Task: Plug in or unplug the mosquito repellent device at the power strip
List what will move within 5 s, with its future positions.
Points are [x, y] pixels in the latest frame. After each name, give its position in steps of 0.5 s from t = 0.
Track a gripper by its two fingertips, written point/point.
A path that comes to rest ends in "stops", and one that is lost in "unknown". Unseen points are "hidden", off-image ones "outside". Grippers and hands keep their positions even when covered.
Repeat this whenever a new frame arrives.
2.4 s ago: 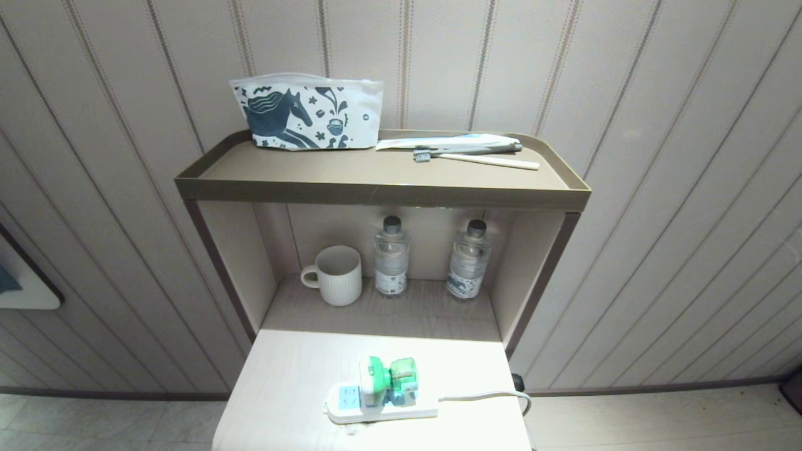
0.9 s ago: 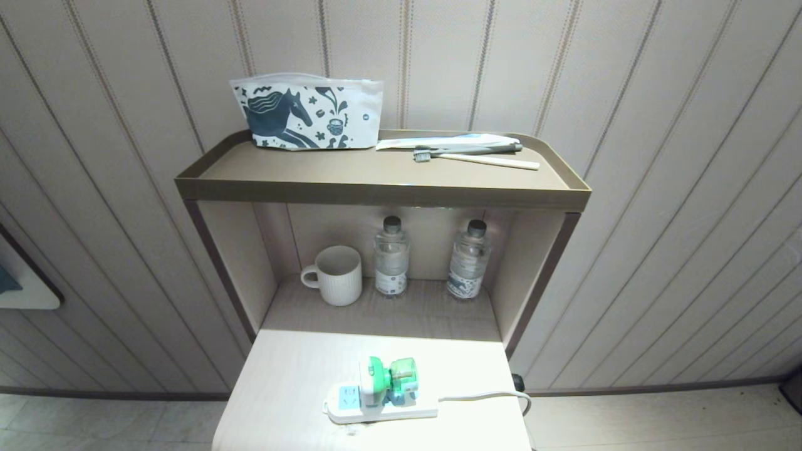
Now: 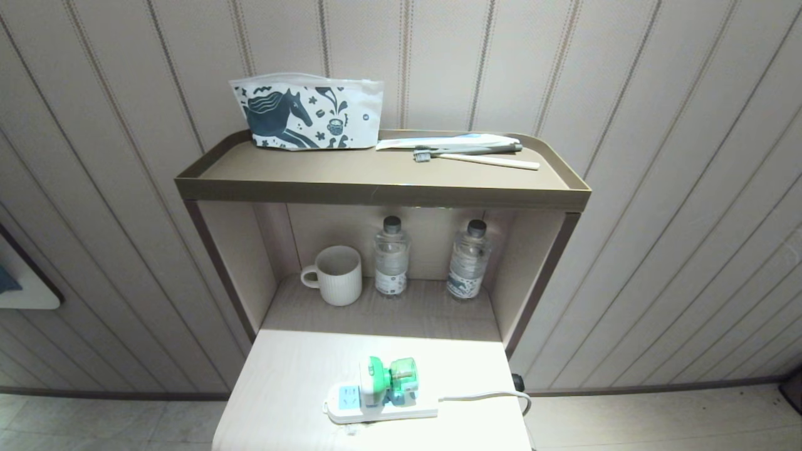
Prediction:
robot's right gripper: outside outside [558, 273]/[559, 269] [478, 332]/[478, 329] [418, 347]/[418, 344] [404, 386]/[405, 348] [404, 420]/[401, 345] outside/[408, 363] [386, 443]/[382, 358] [375, 434]/[375, 353] [379, 428]/[379, 351]

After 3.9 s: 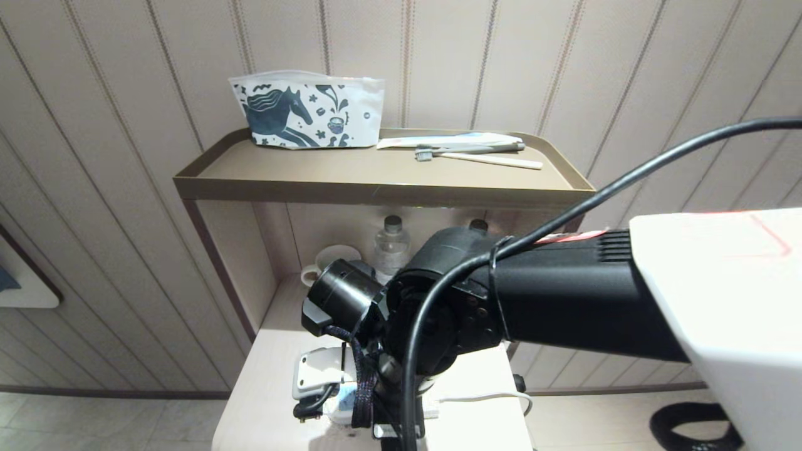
green and white mosquito repellent device: hidden hidden hidden [391, 381] [391, 379] [391, 378] [390, 377] [385, 377] [372, 386] stops
white power strip with blue sockets: [382, 402] [382, 402] [382, 402] [382, 402] [382, 398] [382, 397] [381, 396] [374, 396] [361, 406] stops
robot's left gripper: outside outside outside outside outside outside outside [35, 409]/[37, 409] [208, 366]/[209, 366] [269, 383]/[270, 384] [293, 380]/[294, 381]
robot's right gripper: [390, 446]/[386, 360] [377, 435]/[376, 354] [379, 429]/[379, 352] [377, 425]/[376, 350] [374, 406]/[374, 356] [376, 403]/[376, 361] [374, 400]/[374, 358] [367, 397]/[368, 354] [348, 412]/[350, 367] stops

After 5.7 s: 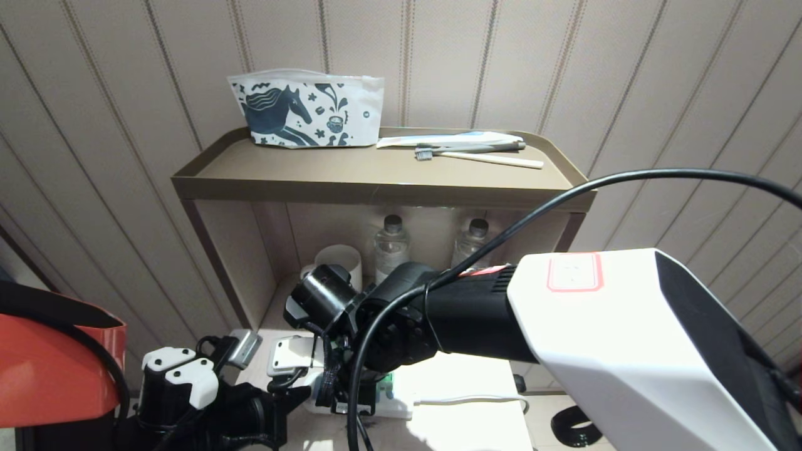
green and white mosquito repellent device: [366, 380] [366, 379] [366, 380] [364, 374] [363, 367] [362, 368] [360, 374] [360, 375] [358, 373] [356, 364] [355, 355]
robot's right gripper: [344, 401]/[348, 359] [345, 400]/[348, 358] [344, 401]/[348, 359] [340, 395]/[344, 354] [336, 387]/[340, 346] [338, 388]/[342, 347] [338, 395]/[342, 355] [337, 397]/[341, 356] [336, 396]/[340, 356] [331, 381]/[337, 341] [331, 374]/[337, 333]

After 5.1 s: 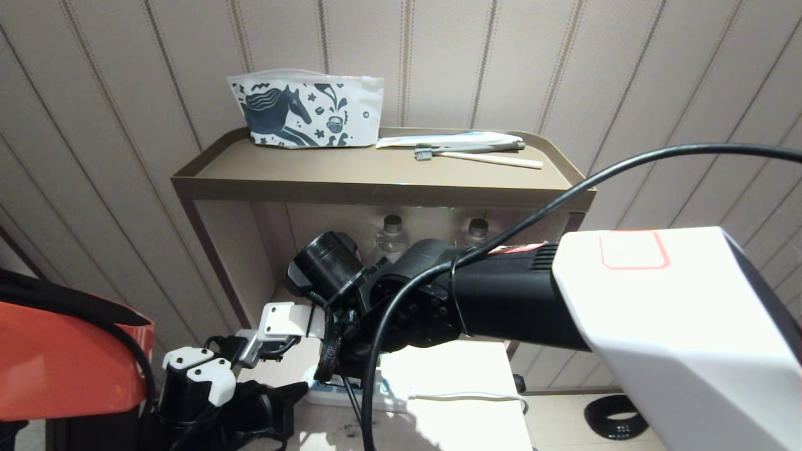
green and white mosquito repellent device: [355, 353] hidden hidden hidden [406, 341] [411, 343] [414, 343] [419, 340] [422, 337] [427, 331] [431, 327]
robot's left gripper: [305, 391]/[306, 391] [266, 340]/[267, 340] [181, 319]/[183, 320] outside outside outside outside outside outside stops
robot's right gripper: [331, 371]/[337, 330] [343, 368]/[351, 324] [356, 370]/[365, 321] [371, 374]/[383, 323] [390, 374]/[406, 323] [392, 370]/[410, 320] [392, 368]/[411, 320] [397, 363]/[416, 315] [394, 348]/[421, 303] [403, 329]/[440, 296] [407, 314]/[453, 292]

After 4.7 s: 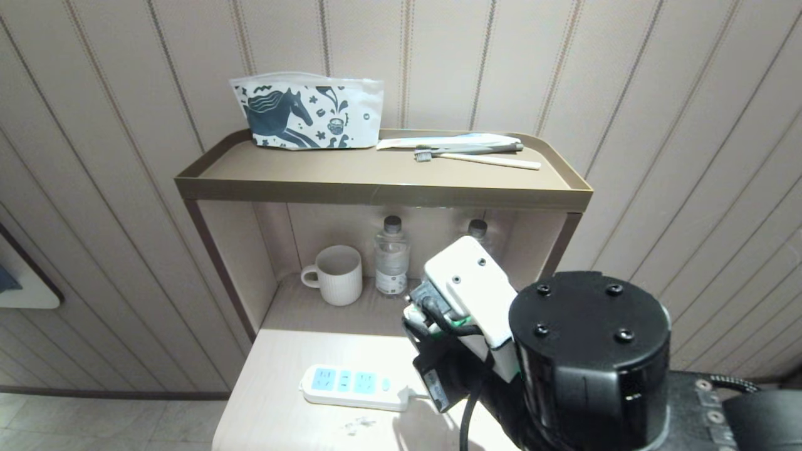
green and white mosquito repellent device: [434, 328] [429, 326] [430, 328] [443, 327] [456, 327] [468, 326] [484, 323] [514, 319] [530, 308] [499, 270] [427, 257]
white power strip with blue sockets: [355, 388] [355, 388] [355, 388] [355, 388] [355, 388] [355, 388] [352, 372] [348, 344] [346, 330] stops
robot's right gripper: [409, 323]/[450, 295] [403, 315]/[451, 295] [403, 325]/[453, 304] [420, 320]/[472, 296] [434, 320]/[486, 294] [439, 324]/[491, 298] [449, 322]/[502, 293] [471, 314]/[526, 284] [478, 316]/[532, 283] [468, 264]/[522, 248] [384, 241]/[437, 234]

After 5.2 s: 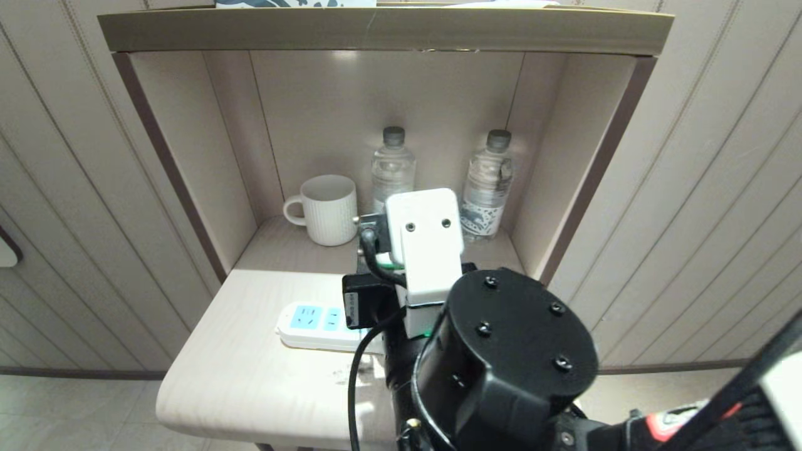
green and white mosquito repellent device: [392, 259] hidden [346, 279] [339, 282] [336, 284] [337, 285] [338, 288] [343, 294] [344, 297] hidden [341, 302]
robot's right gripper: [366, 244]/[418, 238] [330, 254]/[381, 247] [319, 263]/[367, 256] [310, 270]/[357, 262] [310, 276]/[356, 268] [311, 282]/[357, 274] [312, 291]/[357, 282] [303, 295]/[366, 282] [297, 293]/[373, 278] [295, 270]/[384, 256] [300, 225]/[408, 215]

